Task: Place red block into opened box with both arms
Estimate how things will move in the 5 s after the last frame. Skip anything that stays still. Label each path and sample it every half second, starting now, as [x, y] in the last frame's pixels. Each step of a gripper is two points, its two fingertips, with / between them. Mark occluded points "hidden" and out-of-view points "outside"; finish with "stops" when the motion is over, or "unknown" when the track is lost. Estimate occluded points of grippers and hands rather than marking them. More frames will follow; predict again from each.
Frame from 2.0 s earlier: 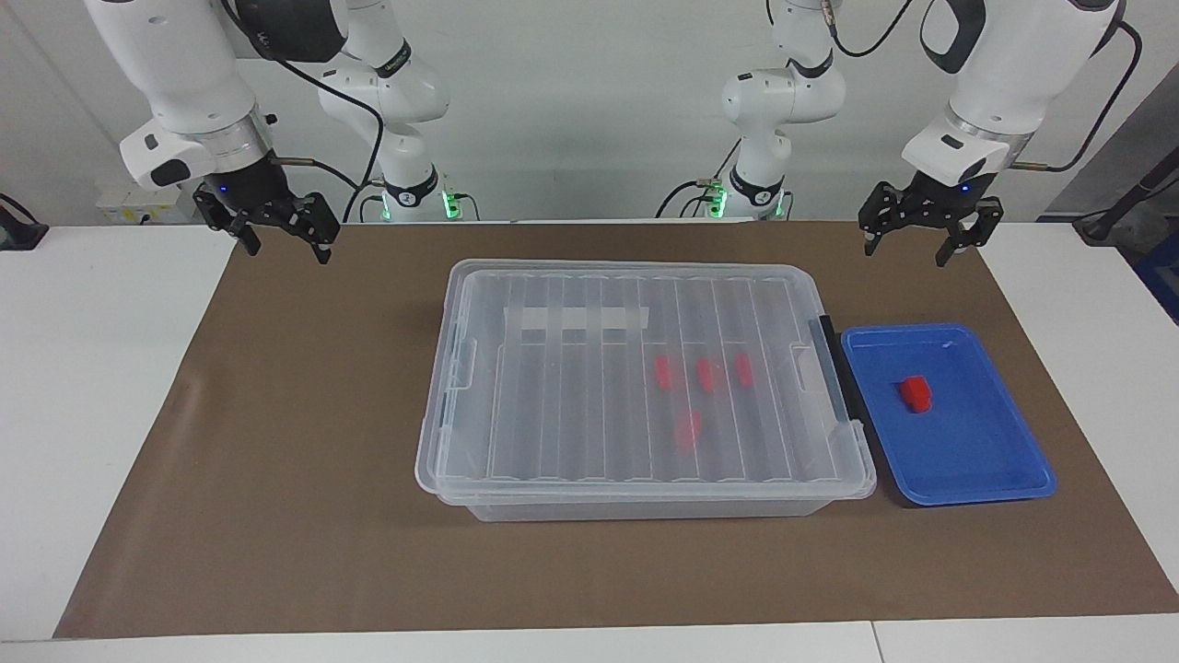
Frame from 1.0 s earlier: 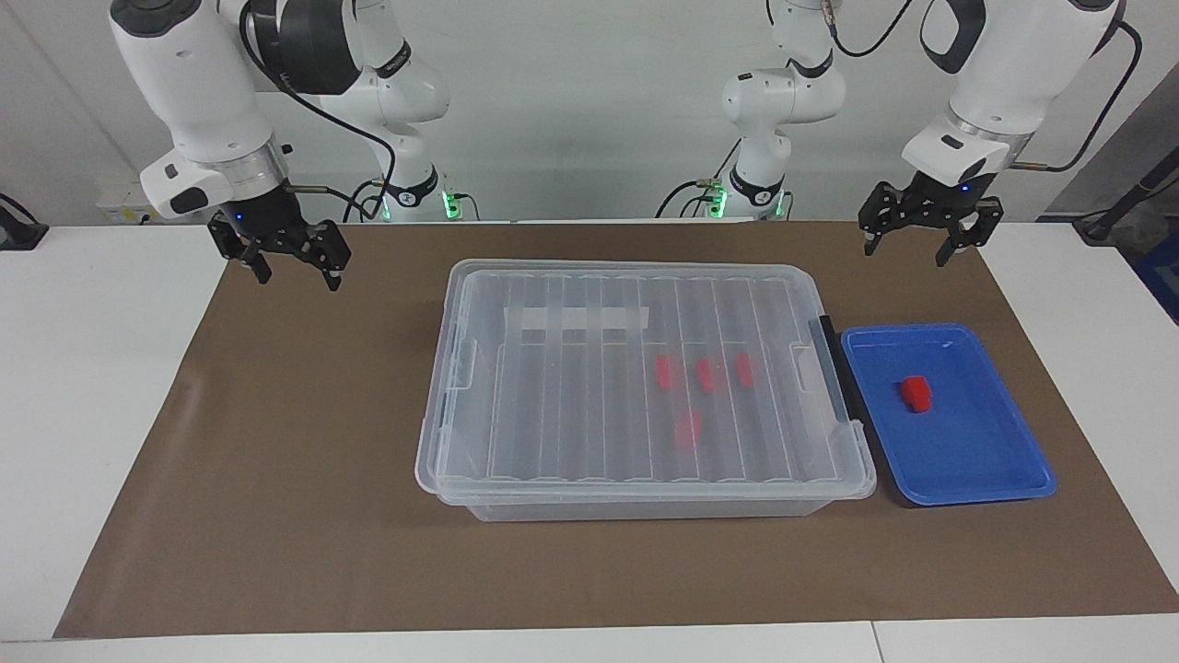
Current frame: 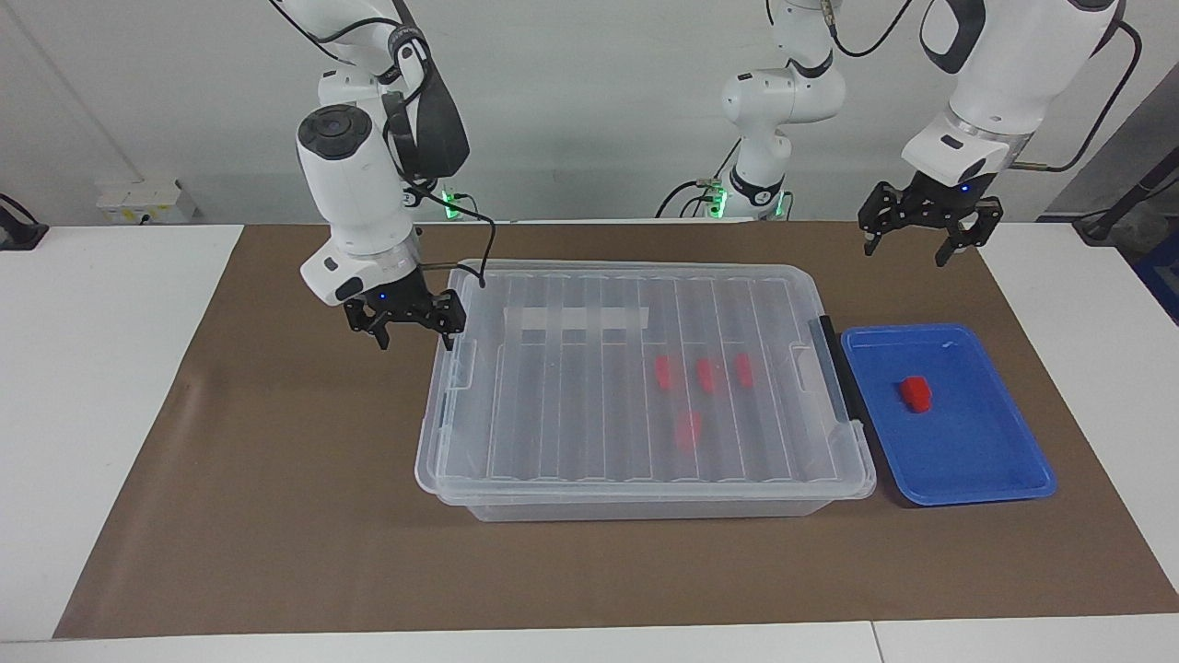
clear plastic lid: [637, 374] [637, 374] [637, 374] [629, 374] [574, 374] [522, 374] [484, 374] stops
robot's left gripper: [874, 250]/[940, 260] [874, 250]/[940, 260] [874, 250]/[940, 260] [874, 250]/[940, 260] [874, 250]/[940, 259] [905, 248]/[969, 253] [936, 285]/[997, 285] [927, 361]/[977, 353] [914, 368]/[958, 357] [903, 395]/[946, 385] [903, 392]/[951, 387]
robot's right gripper: [388, 345]/[447, 346] [395, 349]/[454, 349] [396, 351]/[454, 352] [379, 354]/[439, 352] [326, 358]/[388, 350] [275, 363]/[338, 347] [236, 363]/[301, 343] [222, 363]/[287, 341] [219, 362]/[285, 342] [234, 359]/[300, 353] [240, 357]/[304, 355]

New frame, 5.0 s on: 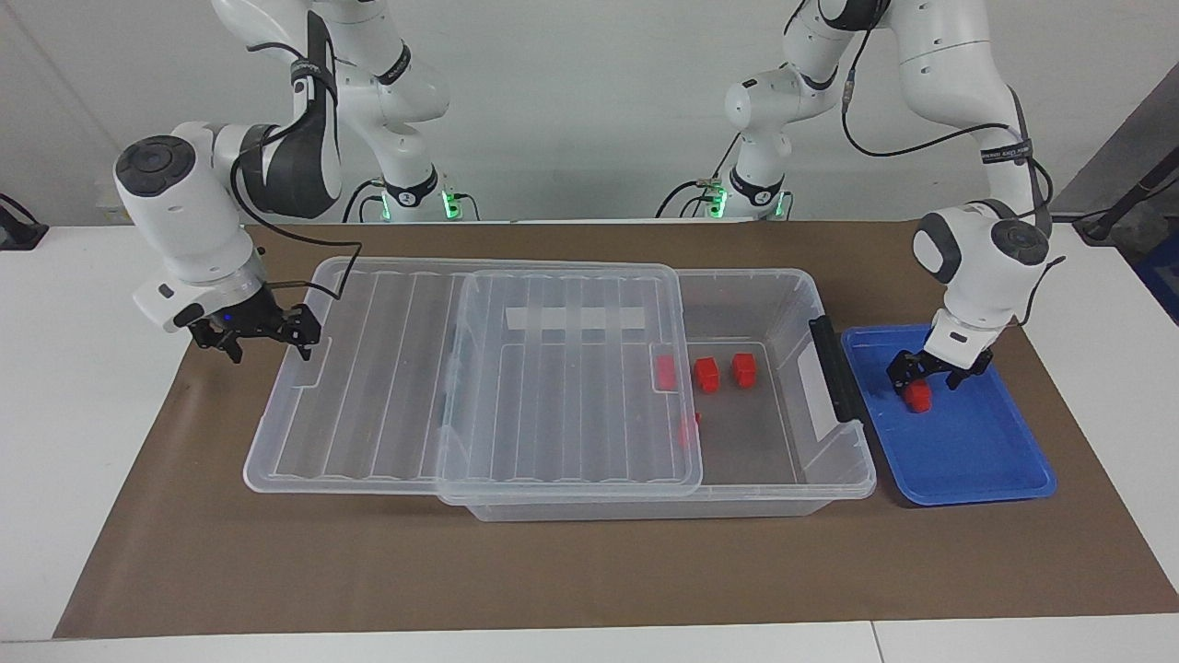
red block: [916, 392] [916, 392] [922, 393] [934, 375] [906, 352] [825, 360] [785, 382] [752, 405] [742, 423] [739, 434] [736, 436]
robot's left gripper: [903, 392]/[951, 387] [898, 394]/[943, 390] [909, 395]/[927, 394] [934, 375]/[953, 373] [902, 347]/[921, 343] [802, 348]/[818, 340] [765, 377]/[781, 369] [739, 405]/[757, 399] [728, 425]/[745, 421] [726, 435]/[744, 430] [724, 438]/[742, 434]
robot's right gripper: [240, 357]/[304, 355] [220, 356]/[284, 353] [214, 356]/[279, 352] [228, 320]/[293, 323] [227, 287]/[293, 295] [224, 259]/[291, 268] [233, 262]/[299, 271] [256, 264]/[322, 271] stops

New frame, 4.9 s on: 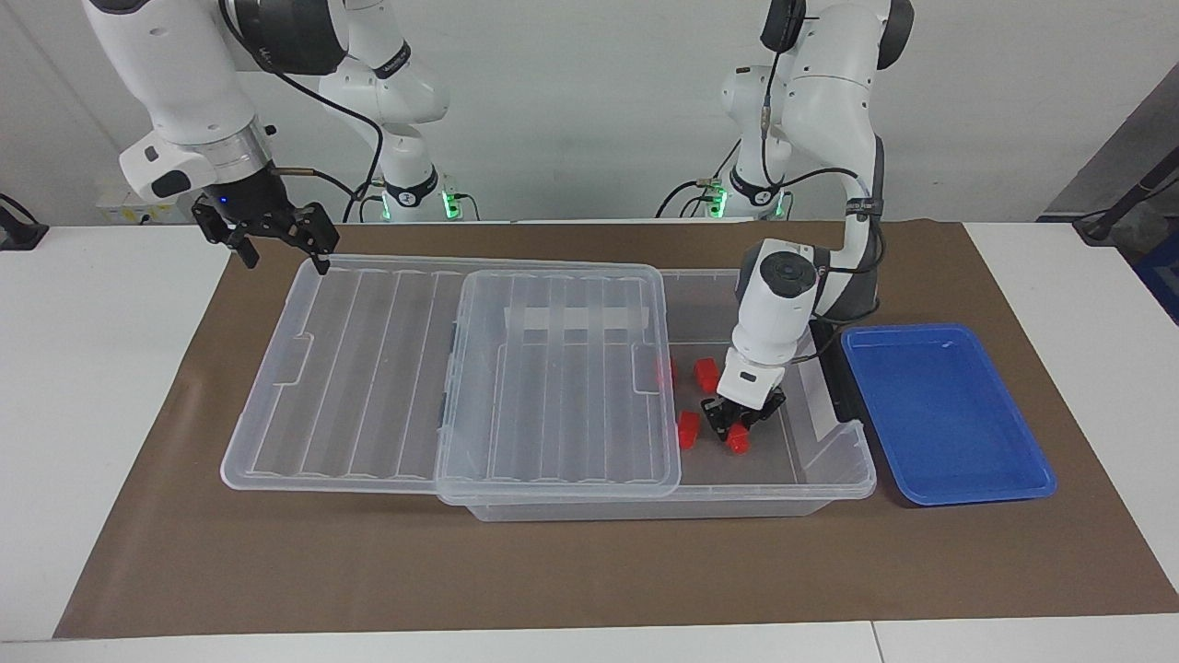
clear plastic lid: [464, 374] [464, 374] [464, 374] [464, 374] [468, 374] [477, 374] [516, 374] [569, 374] [609, 374] [628, 374] [631, 374]
robot's left gripper: [724, 438]/[742, 434] [711, 436]/[757, 426] [714, 430]/[761, 419] [732, 387]/[782, 373] [785, 301]/[840, 286] [890, 278]/[947, 267] [890, 278]/[948, 267] [901, 278]/[958, 265] [907, 248]/[964, 236] stops
robot's right gripper: [256, 263]/[322, 270] [266, 271]/[314, 276] [249, 314]/[250, 314] [234, 357]/[234, 357] [245, 375]/[245, 375] [257, 383]/[257, 383] [304, 385]/[305, 385] [358, 380]/[358, 380] [404, 373]/[404, 373] [420, 369]/[420, 369] [423, 369]/[423, 369]

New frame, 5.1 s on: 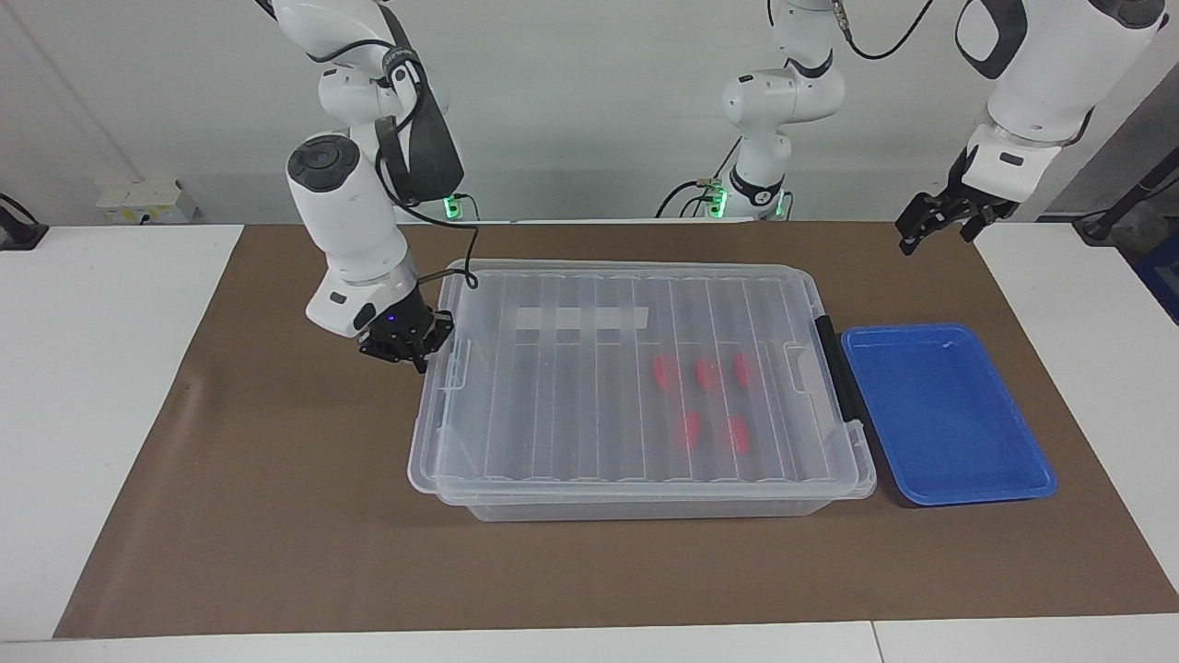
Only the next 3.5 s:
robot's right gripper: [423, 369]/[423, 368] [428, 367]/[428, 367] [408, 356]/[409, 356] [321, 335]/[355, 338] [255, 275]/[318, 285] [251, 254]/[314, 264] [258, 246]/[322, 255] [265, 246]/[330, 254]

